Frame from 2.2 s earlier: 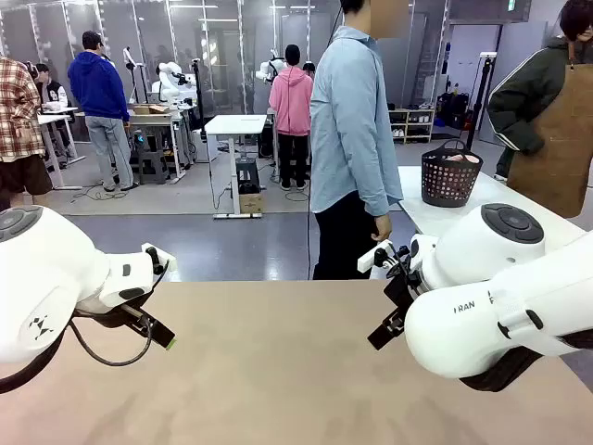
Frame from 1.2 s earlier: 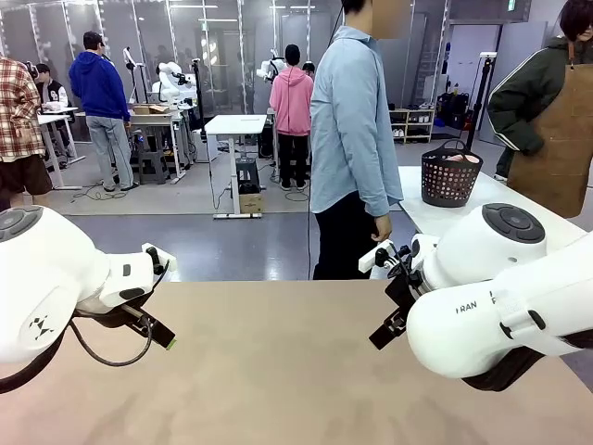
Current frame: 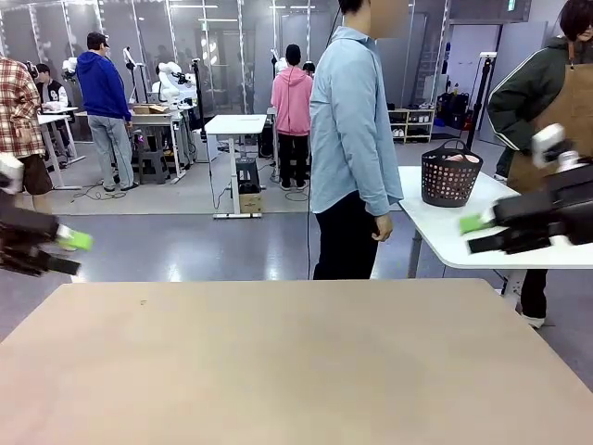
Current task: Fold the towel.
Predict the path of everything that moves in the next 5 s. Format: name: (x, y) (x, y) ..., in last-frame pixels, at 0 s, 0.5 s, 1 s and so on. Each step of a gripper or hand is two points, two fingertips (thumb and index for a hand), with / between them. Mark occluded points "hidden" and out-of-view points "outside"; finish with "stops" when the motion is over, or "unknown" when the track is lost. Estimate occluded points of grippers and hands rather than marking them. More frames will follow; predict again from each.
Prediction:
black perforated basket: (450, 177) (450, 177) (450, 177) (442, 181) (423, 189) (403, 198) (362, 219) (376, 253) (413, 279) (422, 287) (422, 287)
pink towel: (452, 177) (452, 177) (452, 177) (444, 181) (423, 189) (403, 198) (362, 218) (375, 253) (409, 281) (415, 294) (410, 260)
hand on the left: (389, 235)/(376, 239) (387, 235)/(374, 239) (400, 217)/(390, 225) (412, 189)/(408, 203) (392, 187)/(394, 202) (372, 185)/(379, 200) (322, 189)/(332, 212) (326, 212)/(334, 242) (365, 215)/(376, 224) (402, 242)/(410, 247) (388, 210)/(391, 226)
hand on the right: outside outside outside (394, 157)/(398, 162) (390, 164)/(395, 165) (385, 171)/(392, 167) (365, 185)/(375, 180) (386, 211)/(400, 208) (425, 235)/(440, 230) (438, 245)/(449, 237) (442, 243)/(449, 237)
robot's left gripper: (87, 247)/(78, 269) outside outside stops
robot's right gripper: (469, 248)/(463, 226) outside outside outside stops

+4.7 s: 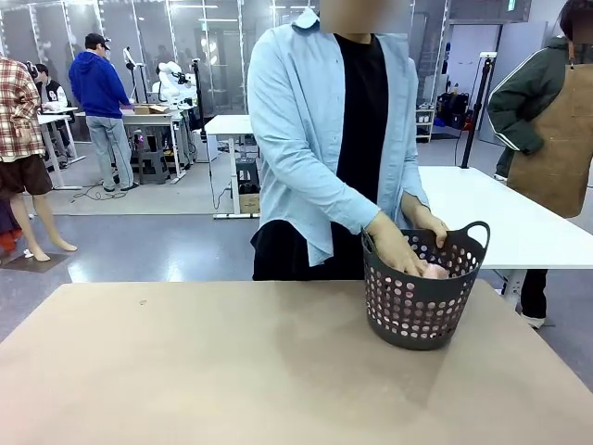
pink towel: (415, 298) (407, 235) (271, 186) (221, 135) (247, 278) (261, 326) (261, 327) (260, 302) (258, 277) (257, 258) (259, 266)
hand on the left: (418, 264)/(423, 276) (368, 173)/(370, 192) (183, 95)/(193, 102) (134, 13)/(139, 17) (251, 197)/(246, 216) (298, 275)/(312, 281) (271, 295)/(261, 313) (231, 252)/(228, 268) (190, 210)/(194, 223) (157, 180)/(166, 190) (152, 197)/(158, 210)
hand on the right: (439, 246)/(448, 238) (444, 242)/(450, 235) (444, 247)/(452, 238) (451, 248)/(460, 239) (456, 250)/(464, 241) (417, 244)/(433, 248) (303, 251)/(309, 261) (322, 228)/(322, 244) (342, 205)/(336, 226) (359, 187)/(350, 212) (368, 193)/(361, 214)

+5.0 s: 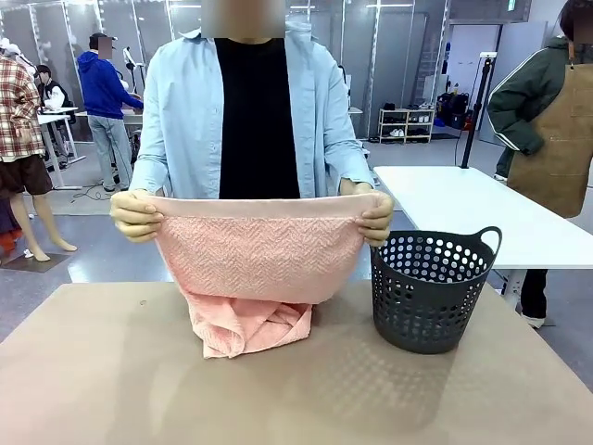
hand on the left: (152, 197)/(158, 210) (158, 197)/(162, 211) (166, 197)/(169, 210) (170, 193)/(168, 210) (172, 192)/(167, 210) (171, 192)/(165, 210) (171, 193)/(166, 210) (172, 192)/(167, 210) (172, 189)/(167, 206) stops
hand on the right: (368, 193)/(361, 214) (373, 206)/(371, 228) (383, 201)/(378, 222) (388, 198)/(382, 219) (390, 197)/(384, 216) (391, 197)/(386, 215) (391, 196)/(387, 214) (392, 194)/(387, 212) (394, 192)/(388, 208) (395, 190)/(389, 205) (396, 188)/(390, 202)
robot's left gripper: outside outside outside outside outside outside (19, 165)/(8, 129) (104, 144)/(114, 108) (136, 167)/(150, 135) (146, 189)/(161, 160) (150, 191)/(163, 162)
robot's right gripper: outside outside outside (589, 197)/(573, 194) (537, 181)/(515, 190) (537, 180)/(517, 190) (501, 157)/(488, 178) (428, 121)/(429, 151) (395, 147)/(400, 176) (383, 167)/(391, 196) (381, 168)/(388, 198)

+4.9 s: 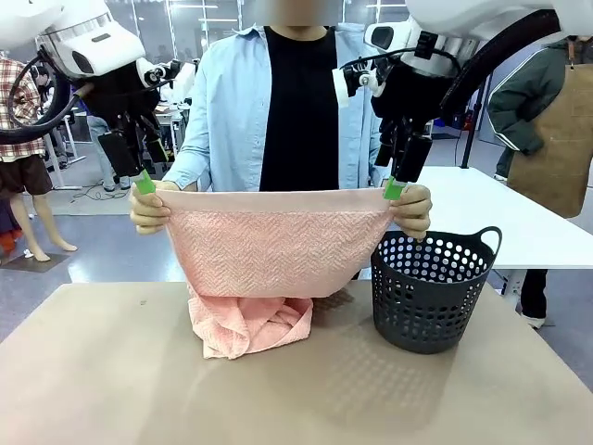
hand on the left: (170, 187)/(164, 203) (163, 185)/(160, 198) (156, 183)/(157, 194) (155, 179)/(156, 190) (154, 178)/(154, 191) (153, 181)/(153, 194) (153, 185)/(152, 198) (160, 201)/(156, 215) (211, 246)/(217, 263) (249, 250)/(260, 267) (271, 238)/(283, 252)
hand on the right: (397, 188)/(390, 203) (396, 187)/(389, 200) (395, 185)/(388, 197) (393, 182)/(386, 193) (392, 181)/(383, 192) (390, 181)/(383, 192) (389, 183)/(387, 193) (381, 193)/(390, 202) (351, 240)/(347, 255) (340, 249)/(328, 265) (339, 233)/(326, 246)
robot's left gripper: (150, 192)/(163, 163) (163, 197)/(177, 168) (186, 217)/(200, 191) (195, 216)/(199, 208) (196, 219)/(199, 211) stops
robot's right gripper: (380, 168)/(388, 198) (372, 170)/(380, 199) (358, 183)/(365, 210) (349, 206)/(353, 218) (349, 210)/(349, 211) stops

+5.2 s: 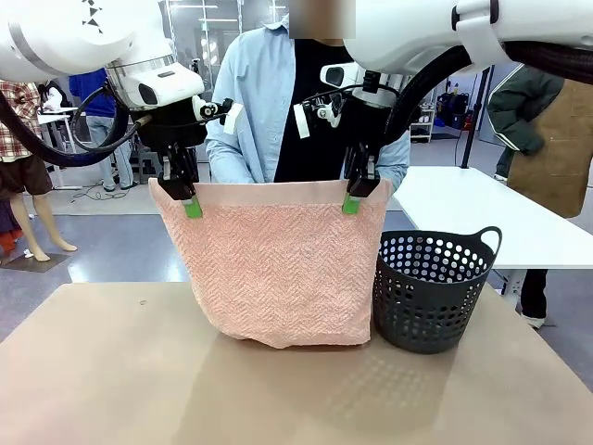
pink towel: (278, 261) (272, 259) (269, 258) (271, 256) (266, 253) (265, 243) (266, 248) (266, 259) (266, 261) (268, 262) (271, 260)
hand on the left: (278, 236)/(290, 249) (257, 229)/(265, 244) (252, 204)/(258, 218) (273, 151)/(278, 160) (267, 119)/(271, 127) (222, 104)/(227, 113) (176, 137)/(180, 145) (154, 177)/(140, 200) (152, 186)/(157, 204) (155, 185)/(161, 202) (161, 178)/(159, 187)
hand on the right: (339, 227)/(325, 238) (373, 174)/(359, 183) (380, 157)/(366, 165) (346, 194)/(332, 201) (337, 206)/(323, 215) (349, 200)/(341, 212) (368, 180)/(368, 191) (380, 174)/(385, 193) (382, 176)/(377, 195) (382, 176)/(376, 196) (384, 174)/(377, 190)
robot's left gripper: (197, 216)/(198, 215) (197, 216)/(198, 215) (197, 216)/(198, 215) (197, 216)/(198, 215) (197, 216)/(198, 215) (197, 216)/(198, 215) (197, 216)/(198, 215) (197, 216)/(198, 215) (197, 216)/(198, 215) (194, 220)/(201, 207) (191, 216)/(199, 198)
robot's right gripper: (348, 211)/(348, 212) (348, 211)/(348, 212) (348, 211)/(348, 212) (348, 211)/(348, 212) (348, 211)/(348, 212) (348, 211)/(348, 212) (348, 211)/(348, 212) (348, 211)/(348, 212) (348, 211)/(348, 212) (347, 207)/(349, 216) (343, 188)/(351, 214)

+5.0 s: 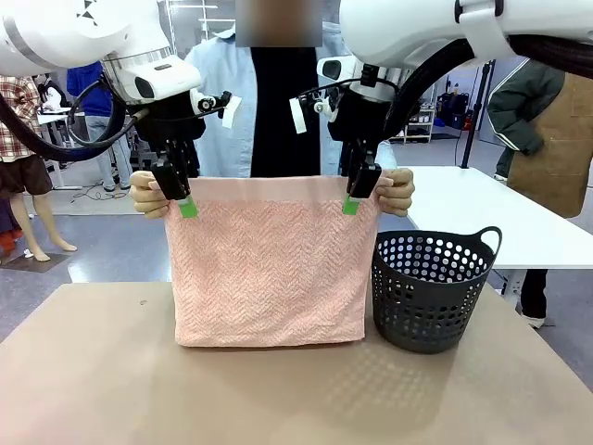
pink towel: (271, 260) (273, 260) (272, 255) (270, 250) stops
hand on the left: (161, 178)/(159, 187) (164, 175)/(162, 184) (162, 170)/(143, 178) (160, 165)/(124, 171) (160, 164)/(120, 167) (161, 163)/(119, 164) (162, 164)/(114, 167) (161, 163)/(111, 166) (160, 164)/(110, 167) (167, 206)/(130, 213) (184, 287)/(170, 302)
hand on the right: (384, 174)/(377, 190) (385, 173)/(376, 189) (386, 168)/(379, 184) (387, 163)/(381, 178) (387, 161)/(381, 174) (386, 159)/(381, 171) (385, 157)/(379, 168) (383, 156)/(377, 167) (383, 156)/(377, 167) (372, 195)/(374, 209) (351, 273)/(354, 292)
robot's left gripper: (191, 216)/(199, 198) (183, 190)/(193, 164) (182, 180)/(191, 153) (189, 192)/(197, 167) (196, 207)/(203, 184) (201, 206)/(203, 200) stops
robot's right gripper: (343, 188)/(351, 214) (345, 166)/(354, 194) (346, 152)/(355, 182) (349, 157)/(359, 185) (349, 173)/(357, 199) (348, 187)/(350, 193) stops

